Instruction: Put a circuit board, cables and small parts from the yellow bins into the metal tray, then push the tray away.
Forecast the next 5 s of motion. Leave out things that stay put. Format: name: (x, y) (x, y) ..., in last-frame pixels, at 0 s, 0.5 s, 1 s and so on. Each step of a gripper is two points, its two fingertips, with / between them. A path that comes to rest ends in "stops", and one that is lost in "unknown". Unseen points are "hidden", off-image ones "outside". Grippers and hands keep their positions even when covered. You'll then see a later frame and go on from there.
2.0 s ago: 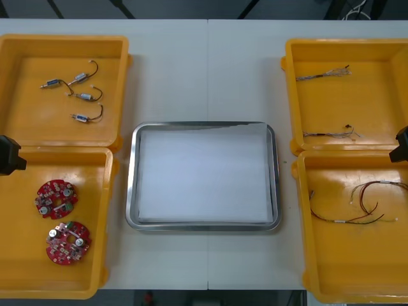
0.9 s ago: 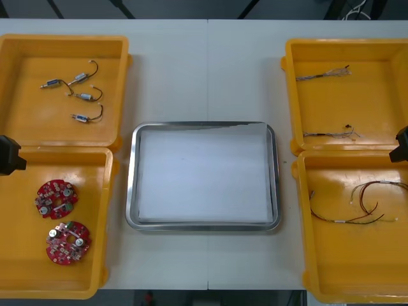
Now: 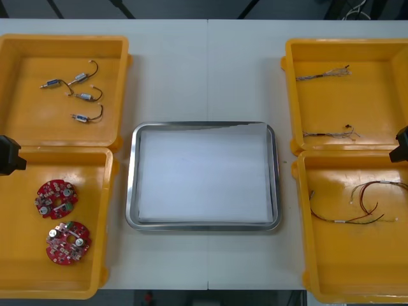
robot's left gripper: (24, 166)/outside (24, 166)/outside (24, 166)/outside (24, 166)/outside (24, 166)/outside (24, 166)/outside (24, 166)/outside (25, 171)/outside (28, 189)/(4, 192) (34, 198)/(11, 199) (45, 199)/(23, 201)
robot's right gripper: (391, 159)/outside (391, 159)/outside (391, 159)/outside (391, 159)/outside (391, 159)/outside (391, 159)/outside (391, 159)/outside (393, 168)/outside (394, 173)/outside (397, 184)/outside (396, 185)/(407, 166)

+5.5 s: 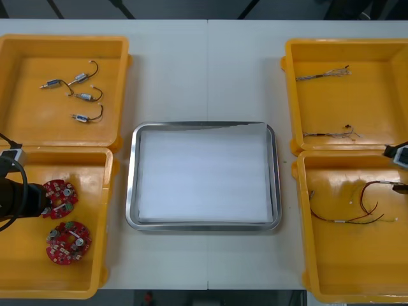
round red circuit board: (57, 199) (57, 199) (58, 199) (58, 199) (55, 200) (51, 201) (46, 198) (37, 183) (42, 172) (74, 164) (115, 170)
red, black and yellow cable harness: (388, 191) (388, 191) (388, 191) (388, 191) (388, 191) (386, 193) (384, 197) (382, 199) (393, 189) (399, 174) (373, 181)
robot's left gripper: (49, 203)/(28, 205) (51, 205)/(30, 207) (55, 209)/(34, 211) (54, 208)/(34, 210) (48, 208)/(41, 209) (48, 208)/(42, 208) (40, 207)/(34, 207) (24, 189)/(17, 190) (31, 183)/(23, 185) (69, 174)/(61, 177) (114, 179)/(107, 183)
robot's right gripper: (392, 187)/(399, 167) (381, 191)/(387, 172) (377, 191)/(381, 172) (380, 192)/(384, 173) (381, 192)/(385, 174) (380, 194)/(384, 176) (382, 190)/(382, 189) (385, 198)/(385, 198) (401, 186)/(401, 185) outside (380, 175)/(381, 174)

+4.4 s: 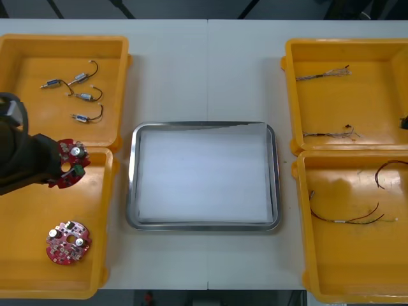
round red circuit board: (66, 163) (107, 169) (138, 176) (156, 184) (164, 191) stops
red, black and yellow cable harness: (404, 173) (378, 180) (366, 182) (374, 177) (374, 171) (374, 170) (374, 170) (359, 169) (327, 171) (270, 181) (243, 188)
robot's left gripper: (57, 176)/(49, 179) (106, 175)/(99, 180) (137, 188)/(131, 192) (151, 196)/(145, 199) (161, 202)/(155, 205) (170, 198)/(150, 207) (164, 193)/(142, 203) (122, 144)/(101, 160) (72, 110)/(57, 128) (29, 76)/(16, 95) (15, 54)/(8, 74)
robot's right gripper: outside (387, 173)/(387, 172) (369, 188)/(369, 187) (384, 174)/(385, 174) (386, 168)/(386, 167) (386, 168)/(386, 167) (386, 168)/(386, 167) (382, 168)/(382, 167) (338, 167)/(338, 167) (275, 175)/(275, 174) (238, 179)/(238, 178)

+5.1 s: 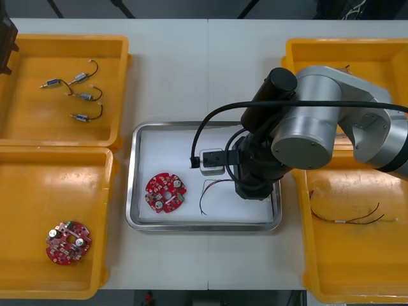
red, black and yellow cable harness: (237, 190) (227, 195) stops
robot's left gripper: (17, 52)/(11, 73) (33, 53)/(30, 73) (46, 61)/(44, 80) (52, 68)/(51, 86) (54, 67)/(54, 85) (53, 71)/(54, 89) (54, 78)/(54, 96) (53, 79)/(52, 97) (51, 80)/(45, 96) (34, 76)/(26, 92) (55, 72)/(46, 87)
robot's right gripper: (237, 181)/(237, 181) (227, 189)/(227, 188) (228, 200)/(226, 180) (245, 172)/(250, 153) (271, 141)/(285, 127) (304, 115)/(324, 105) (324, 105)/(346, 99) (328, 99)/(349, 94) (339, 100)/(362, 97) (342, 97)/(366, 97) (343, 97)/(366, 98)

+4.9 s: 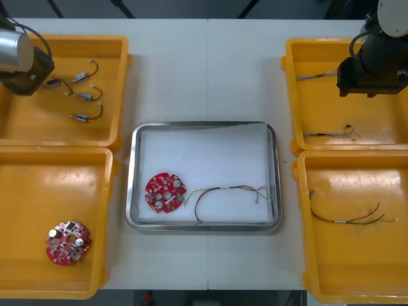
small blue solenoid with black lead: (56, 85) (57, 85) (57, 85) (56, 86) (56, 85) (56, 84) (56, 82) (85, 99) (112, 116) (137, 131) (163, 147)
thin grey twisted wire bundle: (332, 134) (332, 134) (332, 134) (332, 134) (332, 134) (332, 134) (332, 134) (330, 131) (334, 127) (346, 123) (358, 118)
robot's left gripper: (49, 74)/(38, 88) (63, 73)/(56, 89) (60, 76)/(54, 92) (62, 84)/(59, 89) (65, 88)/(62, 93) (54, 88)/(49, 92) (65, 81)/(59, 85) (93, 96)/(87, 101) (120, 109)/(117, 115) (155, 127)/(151, 133) (170, 143)/(166, 149)
robot's right gripper: (342, 96)/(366, 97) (339, 100)/(362, 103) (336, 110)/(356, 107) (334, 121)/(348, 109) (326, 132)/(338, 122) (323, 141)/(335, 131) (322, 141)/(334, 131) (326, 133)/(326, 132) (330, 133)/(330, 132) (346, 123)/(346, 123) (360, 118)/(361, 117)

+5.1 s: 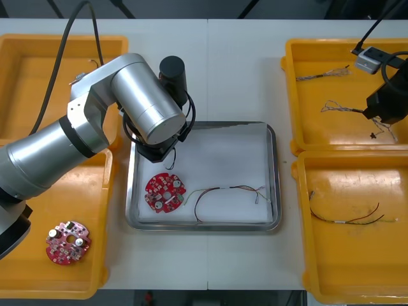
thin grey twisted wire bundle: (361, 117) (366, 113) (342, 116) (295, 130) (268, 143) (242, 157) (231, 162) stops
robot's left gripper: (171, 143)/(167, 148) (177, 141)/(165, 157) (148, 113)/(138, 134) (86, 69)/(82, 91) (56, 49)/(54, 69) (47, 47)/(48, 67) (69, 54)/(72, 73) (85, 67)/(89, 84) (85, 64)/(89, 82) (88, 71)/(90, 89) (82, 68)/(84, 86)
robot's right gripper: (365, 117)/(365, 116) (370, 112)/(371, 112) (349, 116)/(349, 115) (289, 136)/(289, 136) (238, 159)/(238, 159) (232, 162)/(232, 162) (232, 163)/(232, 159) (246, 168)/(249, 149) (274, 142)/(286, 126) (310, 124)/(331, 116) (352, 139)/(375, 135)

